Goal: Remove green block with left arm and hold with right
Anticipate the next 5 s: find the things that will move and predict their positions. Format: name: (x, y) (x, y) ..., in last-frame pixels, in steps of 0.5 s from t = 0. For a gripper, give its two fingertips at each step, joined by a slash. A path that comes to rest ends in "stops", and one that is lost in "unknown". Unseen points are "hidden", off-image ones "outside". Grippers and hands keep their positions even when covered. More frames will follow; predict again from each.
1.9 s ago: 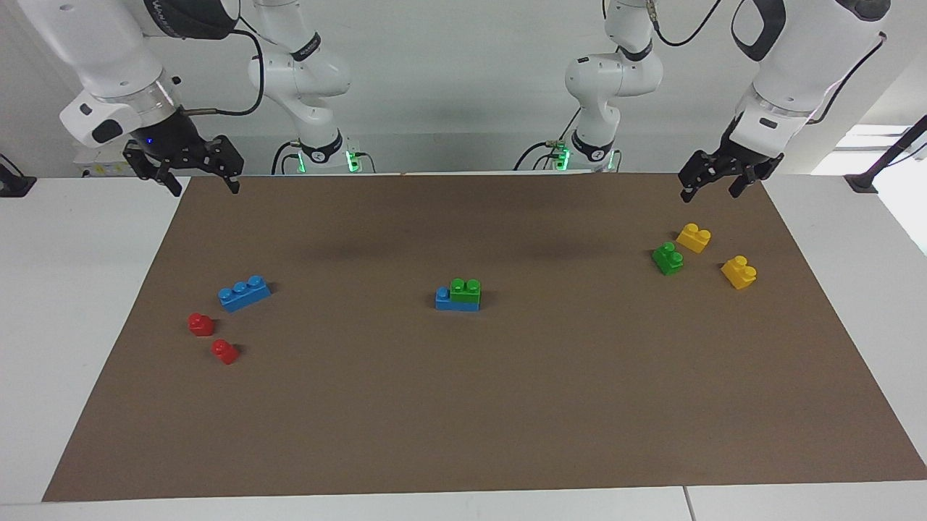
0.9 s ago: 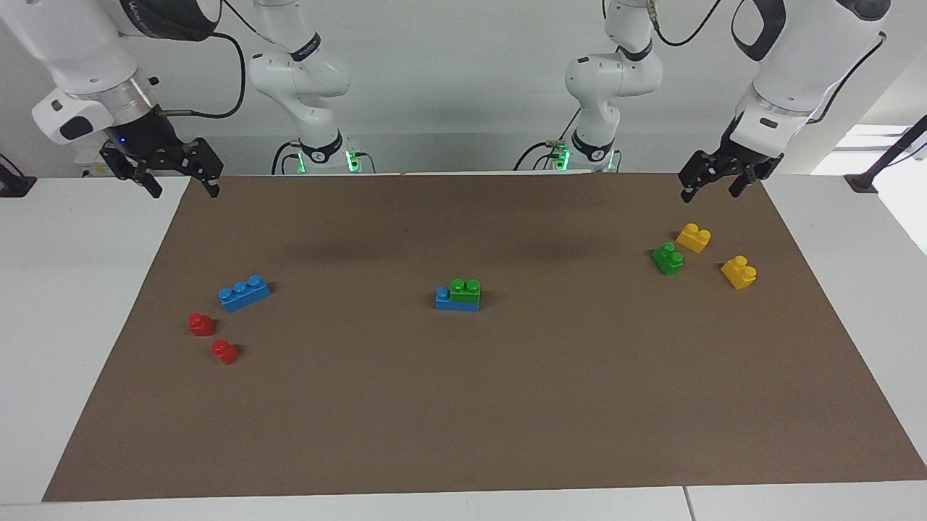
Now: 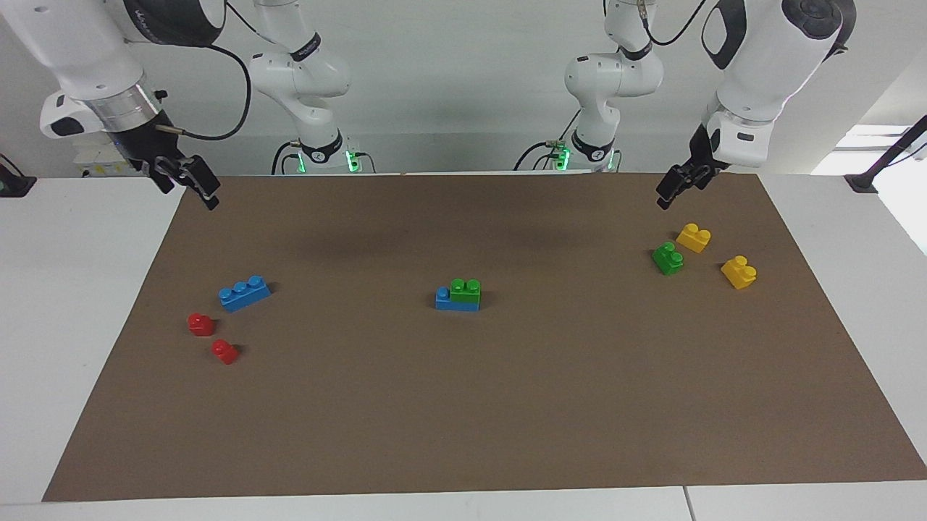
robot's left gripper: (666, 205)/(699, 187) (637, 214)/(660, 188) (626, 219)/(633, 188) (612, 224)/(612, 191) (580, 227)/(578, 194) (545, 245)/(542, 211) (512, 262)/(508, 228) (495, 275)/(488, 242) (482, 292)/(476, 259) (477, 298)/(470, 265) (477, 305)/(469, 272)
robot's right gripper: (169, 190)/(211, 205) (241, 187)/(259, 215) (308, 205)/(310, 239) (347, 228)/(347, 266) (379, 248)/(378, 285) (408, 265)/(406, 301) (426, 268)/(424, 302) (434, 278)/(431, 311) (444, 285)/(442, 317) (446, 290)/(444, 316) (447, 299)/(446, 313)

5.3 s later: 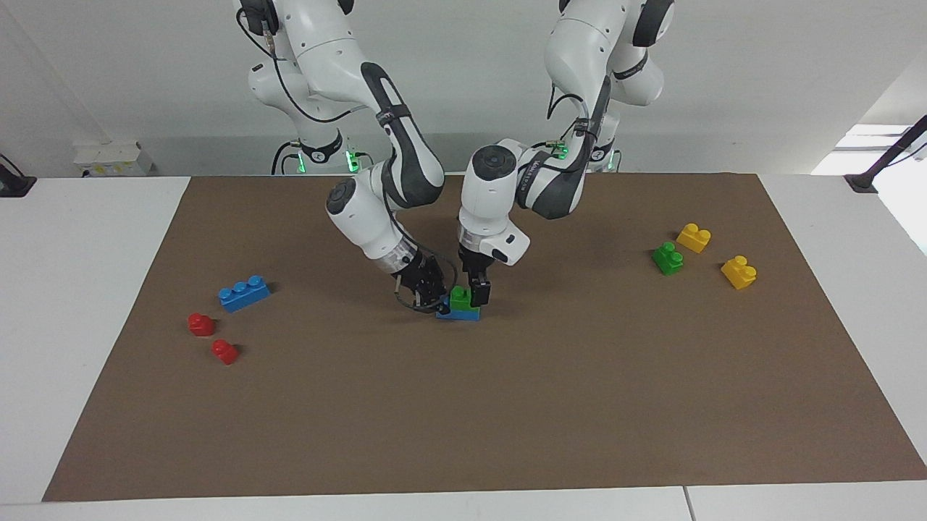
green block: (465, 298) (469, 297) (469, 297) (470, 297) (473, 291) (484, 280) (499, 281) (549, 295) (601, 305) (649, 314) (677, 319)
long blue block: (458, 308) (462, 307) (462, 307) (463, 308) (462, 312) (459, 316) (459, 316) (456, 320) (382, 319) (291, 316) (279, 319)
robot's left gripper: (475, 306)/(467, 274) (473, 308)/(464, 276) (473, 307)/(468, 290) (473, 307)/(469, 295) (477, 300)/(473, 288) (485, 287)/(481, 274) (513, 295)/(509, 282) (558, 307)/(556, 294) (600, 316)/(600, 302) (647, 325)/(648, 311) (680, 326)/(683, 314)
robot's right gripper: (448, 301)/(447, 312) (452, 299)/(451, 311) (452, 300)/(451, 311) (452, 301)/(451, 313) (451, 305)/(450, 316) (449, 309)/(448, 320) (449, 309)/(448, 320) (449, 312)/(448, 324) (353, 320)/(352, 333) (280, 312)/(279, 324) (267, 314)/(266, 326)

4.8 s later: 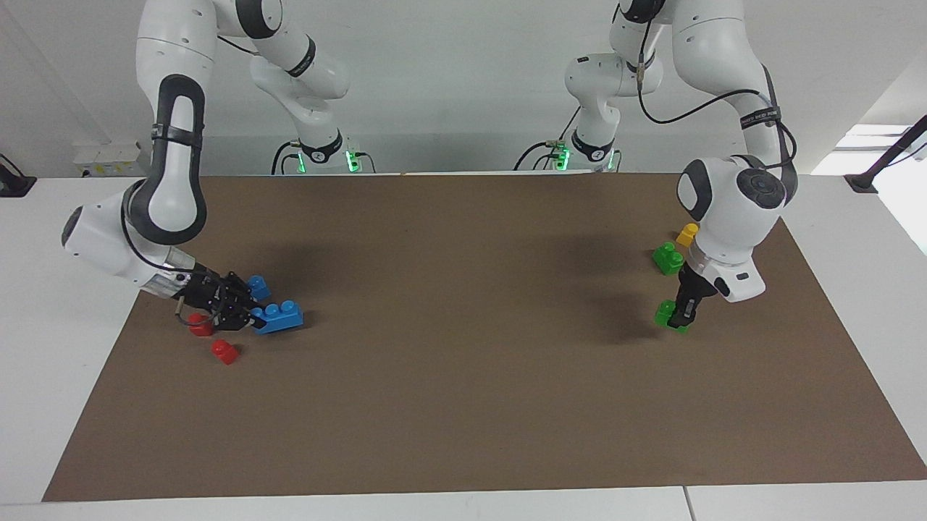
green block: (674, 317) (686, 323) (700, 324) stops
robot's left gripper: (674, 326)/(677, 314) (686, 330)/(690, 318) (702, 332)/(706, 321) (705, 335)/(709, 324) (706, 335)/(711, 325) (699, 342)/(709, 318) (703, 344)/(717, 318) (707, 318)/(733, 298) (704, 289)/(739, 275) (691, 254)/(732, 245) (685, 209)/(727, 202)
robot's right gripper: (265, 313)/(264, 325) (269, 318)/(268, 330) (273, 314)/(272, 333) (264, 304)/(262, 330) (236, 279)/(240, 312) (230, 250)/(257, 269) (214, 220)/(261, 225) (203, 194)/(255, 192) (187, 186)/(240, 186) stops

